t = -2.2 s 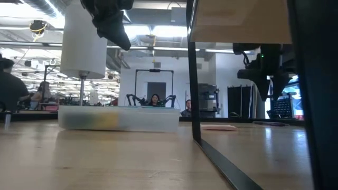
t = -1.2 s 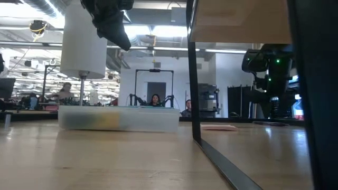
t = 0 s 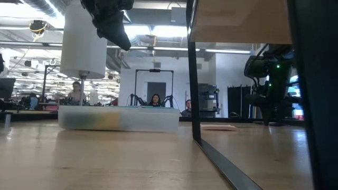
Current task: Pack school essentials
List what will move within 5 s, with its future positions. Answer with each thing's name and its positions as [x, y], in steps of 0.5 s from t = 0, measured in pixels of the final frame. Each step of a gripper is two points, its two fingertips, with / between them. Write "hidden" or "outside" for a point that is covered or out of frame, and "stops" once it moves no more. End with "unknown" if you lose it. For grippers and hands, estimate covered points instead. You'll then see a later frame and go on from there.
purple pen: [271, 123] [271, 123] [266, 120] [256, 114] [232, 94] [201, 71] [169, 68] [143, 69] [134, 87] [128, 101] [127, 103]
robot's left gripper: [128, 50]/[130, 48] [128, 50]/[130, 48] [128, 50]/[130, 48] [128, 50]/[129, 48] [128, 50]/[129, 48] [128, 50]/[129, 48] [127, 46]/[128, 44] [118, 29]/[118, 25] [116, 32]/[116, 28] stops
robot's right gripper: [267, 126]/[277, 126] [269, 127]/[273, 127] [269, 127]/[272, 127] [255, 116]/[258, 116] [234, 95]/[236, 96] [206, 69]/[208, 70] [176, 61]/[177, 62] [151, 78]/[153, 79] [146, 106]/[147, 106] [141, 108]/[142, 108] [140, 110]/[142, 111]

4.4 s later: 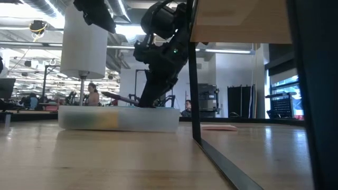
robot's left gripper: [115, 32]/[115, 29] [115, 32]/[115, 29] [115, 32]/[115, 29] [113, 31]/[112, 26] [108, 34]/[107, 30] [104, 36]/[102, 32] [116, 36]/[114, 32] [130, 40]/[128, 36] stops
robot's right gripper: [141, 107]/[143, 107] [140, 110]/[142, 111] [141, 111]/[142, 111] [138, 109]/[141, 109] [144, 83]/[147, 86] [181, 71]/[184, 72] [202, 62]/[205, 66] [217, 63]/[219, 67] [211, 61]/[221, 67] [210, 62]/[220, 67] [206, 68]/[228, 76]

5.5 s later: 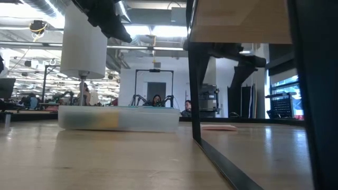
robot's right gripper: [200, 87]/[230, 94] [199, 98]/[232, 103] [201, 115]/[234, 118] [197, 119]/[230, 122] [200, 120]/[233, 122] [199, 124]/[232, 126] [197, 121]/[230, 122] [197, 123]/[230, 125] [197, 124]/[230, 126] [201, 121]/[235, 121] [199, 123]/[232, 124]

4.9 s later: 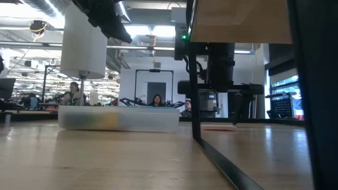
robot's right gripper: [200, 123]/[234, 124] [198, 123]/[231, 123] [203, 124]/[238, 124] [198, 123]/[232, 125] [204, 121]/[239, 121] [202, 124]/[237, 125] [202, 128]/[237, 129] [203, 129]/[239, 130] [205, 128]/[241, 128] [205, 128]/[240, 127] [206, 127]/[238, 127]

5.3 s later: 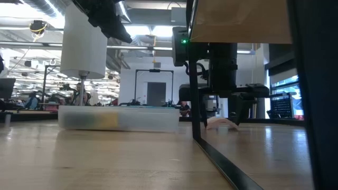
pink sticky note pad: [222, 123] [213, 112] [205, 101] [196, 90] [169, 86] [152, 89] [151, 98] [150, 98] [149, 98] [148, 105] [148, 112]
robot's left gripper: [131, 42]/[129, 38] [131, 42]/[129, 38] [131, 42]/[129, 38] [131, 42]/[129, 38] [131, 42]/[129, 38] [128, 41]/[125, 37] [119, 42]/[115, 39] stops
robot's right gripper: [207, 126]/[235, 126] [212, 129]/[240, 127] [204, 120]/[229, 116] [187, 97]/[206, 94] [156, 77]/[166, 81] [153, 93]/[157, 94] [154, 105]/[157, 103] [153, 105]/[157, 103] [150, 103]/[154, 102] stops

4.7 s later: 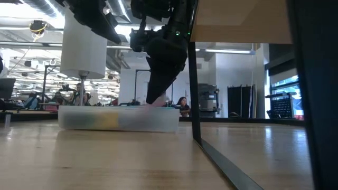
pink sticky note pad: [148, 110] [148, 114] [147, 119] [147, 121] stops
robot's left gripper: [119, 42]/[116, 39] [119, 42]/[116, 39] [119, 42]/[116, 39] [121, 40]/[118, 37] [119, 39]/[118, 36] [91, 1]/[91, 1] [73, 7]/[73, 7] [78, 57]/[78, 57] [86, 89]/[86, 89] [87, 106]/[87, 106] [99, 114]/[99, 114]
robot's right gripper: [150, 104]/[154, 101] [146, 100]/[155, 99] [153, 88]/[157, 89] [158, 55]/[158, 55] [187, 8]/[187, 8] outside [211, 20]/[211, 20] [199, 66]/[199, 66] [192, 100]/[192, 100] [185, 114]/[185, 114] [179, 116]/[179, 116]

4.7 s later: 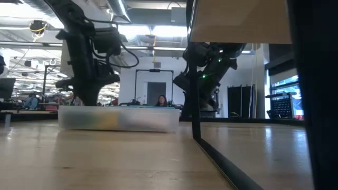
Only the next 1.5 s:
pink sticky note pad: [147, 121] [150, 121] [152, 121] [154, 121]
translucent pencil box with teal lid: [119, 118] [121, 117] [124, 116] [126, 116]
robot's left gripper: [93, 110]/[93, 110] [103, 113]/[103, 113] [102, 113]/[102, 113] [104, 108]/[104, 108]
robot's right gripper: [182, 117]/[183, 117] [177, 115]/[177, 115] [176, 111]/[176, 111] [174, 108]/[174, 108]

